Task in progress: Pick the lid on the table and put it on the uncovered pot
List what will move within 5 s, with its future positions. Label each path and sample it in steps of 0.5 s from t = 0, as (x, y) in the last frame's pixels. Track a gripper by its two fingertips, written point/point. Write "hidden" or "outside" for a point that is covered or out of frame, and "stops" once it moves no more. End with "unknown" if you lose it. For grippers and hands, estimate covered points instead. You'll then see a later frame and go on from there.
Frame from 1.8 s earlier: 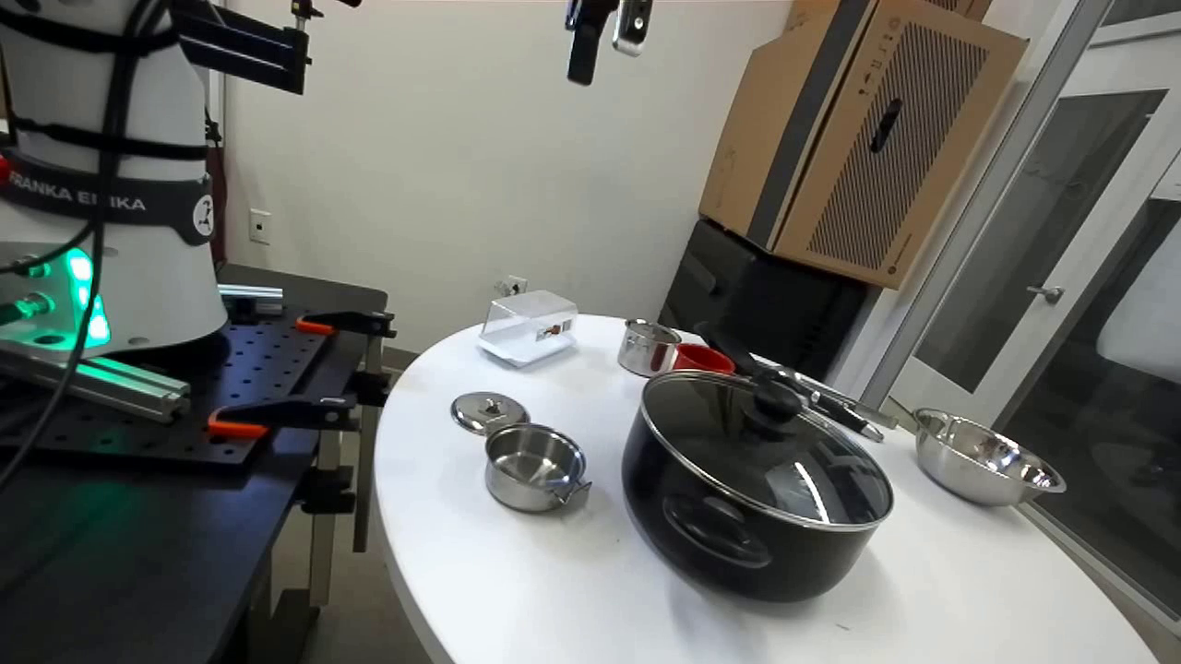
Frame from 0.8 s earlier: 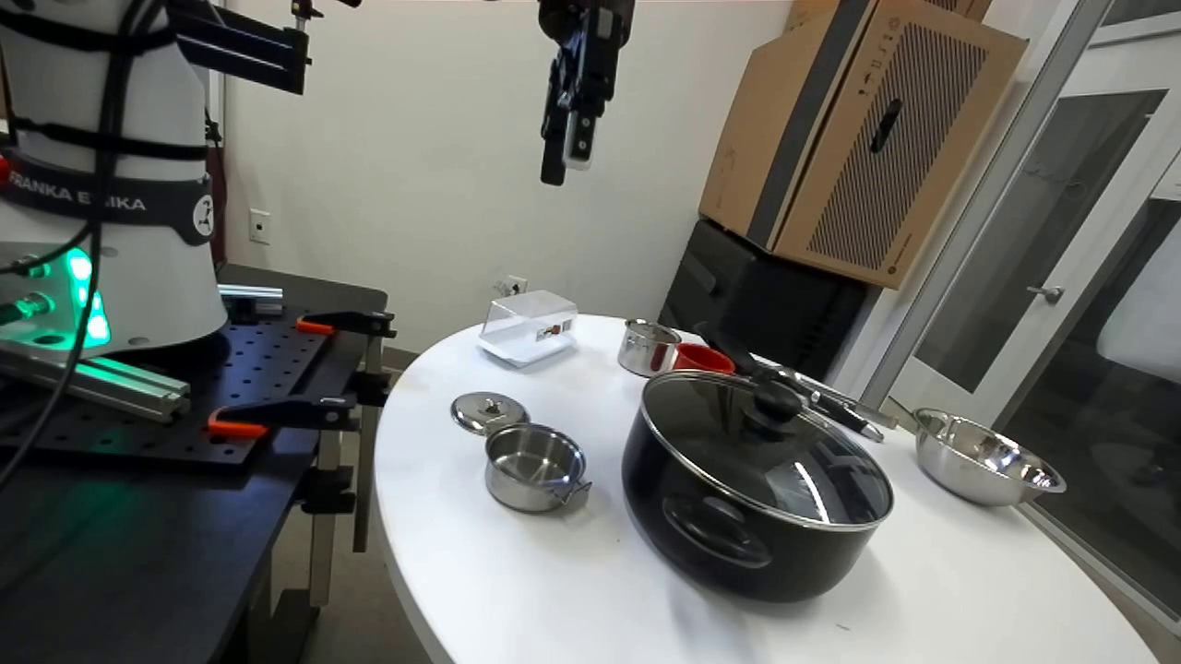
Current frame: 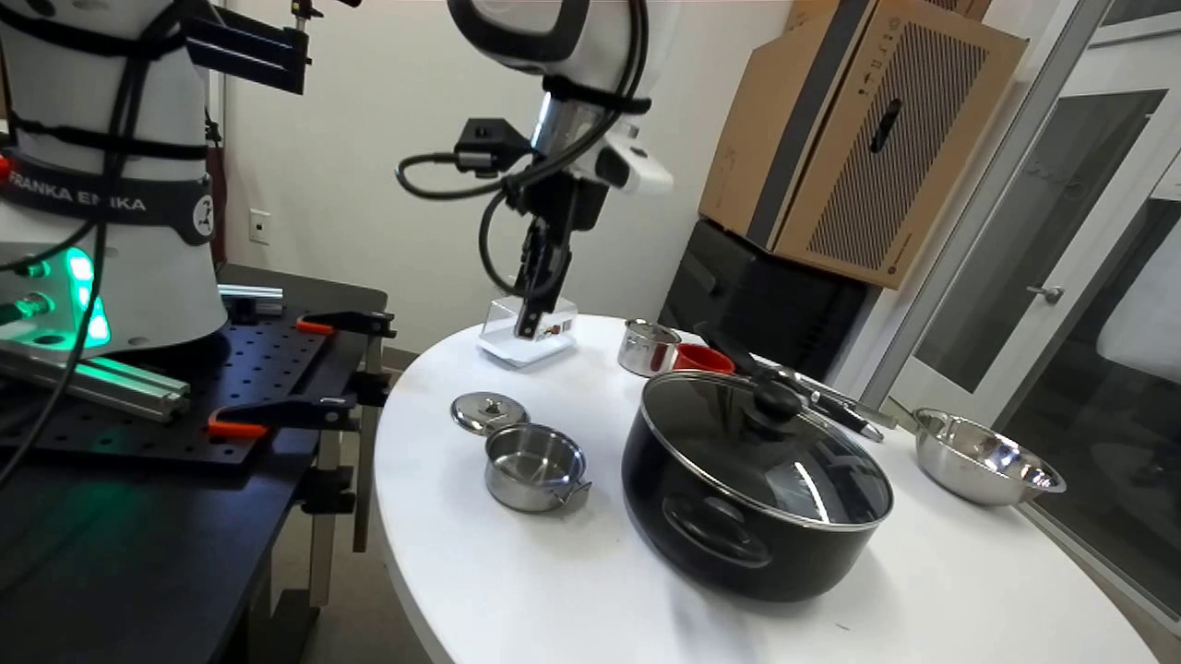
small steel lid: (489, 413) (489, 413) (489, 413) (489, 413) (489, 413) (489, 413) (495, 412) (516, 398) (553, 369) (536, 395) (521, 414)
gripper: (526, 337)/(523, 299) (476, 377)/(480, 333) (485, 394)/(491, 350) (485, 409)/(491, 367) (490, 415)/(494, 379) (487, 416)/(489, 395) (492, 409)/(492, 401) (513, 395)/(514, 386) (555, 358)/(554, 349) (536, 387)/(538, 377) (514, 407)/(519, 396)

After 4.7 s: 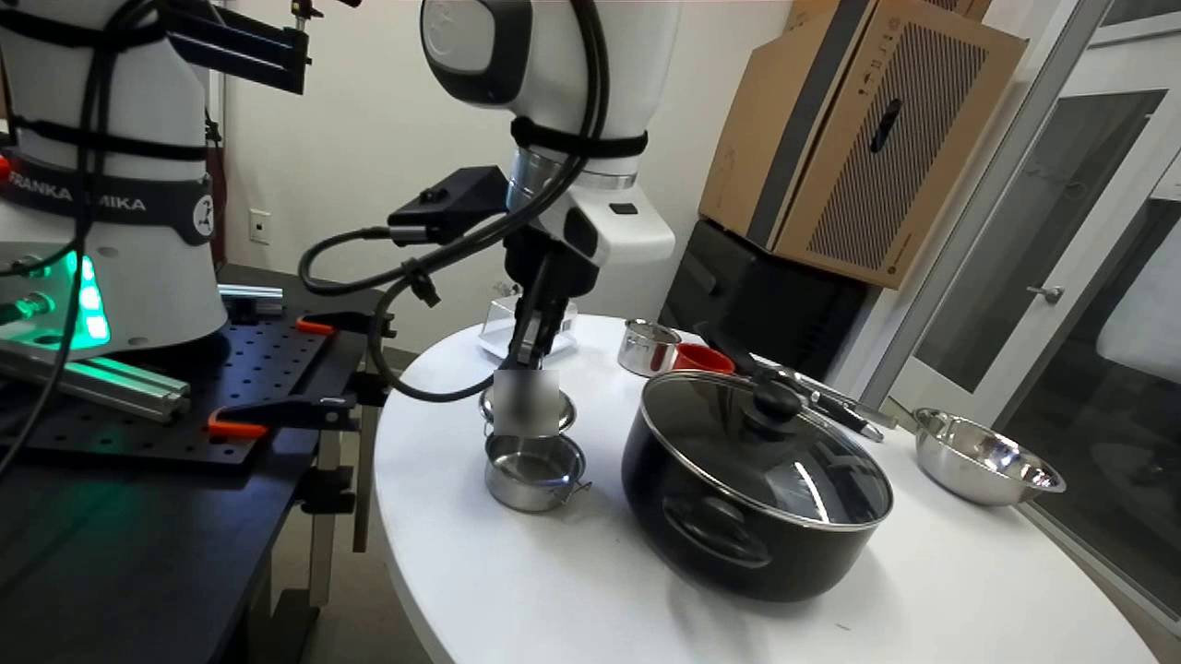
small steel lid: (528, 408) (516, 419) (511, 426) (527, 434) (531, 443) (532, 451) stops
gripper: (521, 400)/(525, 390) (510, 410)/(515, 399) (505, 419)/(511, 408) (524, 424)/(530, 413) (523, 437)/(530, 426) (531, 441)/(537, 430) (532, 439)/(538, 429) (531, 444)/(537, 434) (531, 445)/(537, 435) (525, 455)/(537, 435) (521, 463)/(553, 416)

